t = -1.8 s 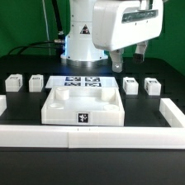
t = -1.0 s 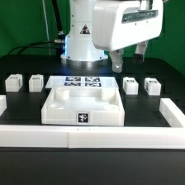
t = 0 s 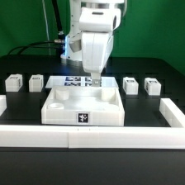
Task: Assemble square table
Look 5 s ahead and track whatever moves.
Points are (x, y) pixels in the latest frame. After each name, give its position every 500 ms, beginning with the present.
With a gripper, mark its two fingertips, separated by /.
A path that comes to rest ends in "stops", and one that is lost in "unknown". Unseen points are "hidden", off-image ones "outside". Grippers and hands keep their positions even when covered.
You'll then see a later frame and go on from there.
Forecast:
white square tabletop: (84, 105) (84, 105) (83, 106) (84, 107) (90, 108) (101, 111) (123, 114) (131, 116) stops
gripper: (96, 85)/(100, 76) (92, 97)/(91, 86) (92, 96)/(91, 89) (91, 93)/(91, 92) (91, 93)/(91, 92) (111, 98)/(111, 97) (132, 101)/(132, 100) (129, 102)/(128, 100) (131, 106)/(126, 97) (131, 107)/(126, 96) (134, 102)/(131, 92)

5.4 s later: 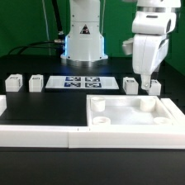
white table leg with tags: (153, 86) (153, 86) (153, 86) (153, 86) (153, 86) (153, 86) (153, 86) (153, 84) (154, 82) (155, 79) (153, 71)
gripper: (148, 87)/(154, 79) (147, 85)/(161, 79) (149, 82)/(172, 80) (150, 82)/(175, 80) (146, 79)/(171, 79) (144, 79)/(168, 80) (145, 83)/(168, 85) (148, 84)/(166, 85) (152, 84)/(162, 85) (151, 78)/(161, 79) (141, 53)/(154, 53)

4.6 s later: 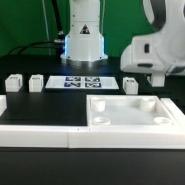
white table leg with tags: (156, 78) (152, 69) (151, 62) (159, 65) (162, 74) (165, 83) (166, 92) (166, 96) (167, 99) (167, 103) (168, 103)
gripper: (150, 72)/(161, 72) (142, 54)/(155, 54) (142, 60)/(156, 59) (148, 62)/(163, 61) (149, 71)/(165, 70) (152, 79)/(168, 77) (155, 87)/(170, 85) (157, 91)/(172, 90) (156, 96)/(171, 94) (157, 99)/(172, 98) (150, 100)/(178, 97)

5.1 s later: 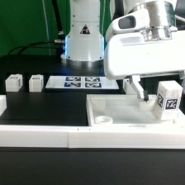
gripper: (148, 100)/(180, 97) (147, 100)/(181, 97) (151, 96)/outside (153, 100)/outside (152, 98)/outside (161, 97)/(177, 95) (160, 95)/(177, 96) (168, 94)/(179, 99) (168, 94)/(180, 100) (156, 95)/outside (152, 97)/outside

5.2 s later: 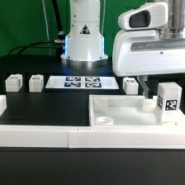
gripper: (153, 98)/outside (161, 97)/(179, 97) (168, 95)/(180, 99) (169, 96)/(180, 100) (151, 101)/outside (154, 102)/outside (162, 101)/(179, 100) (160, 97)/(175, 100) (161, 97)/(169, 103) (158, 96)/(176, 105) (152, 97)/outside

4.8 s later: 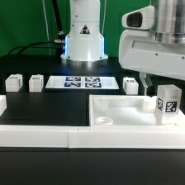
gripper: (154, 96)/outside (149, 102)/outside (152, 103)/(182, 104) (157, 103)/(174, 106) (159, 101)/(168, 107) (163, 100)/(164, 106) (153, 98)/(174, 110) (152, 99)/outside (155, 100)/outside (164, 101)/(180, 104) (166, 101)/(176, 106)

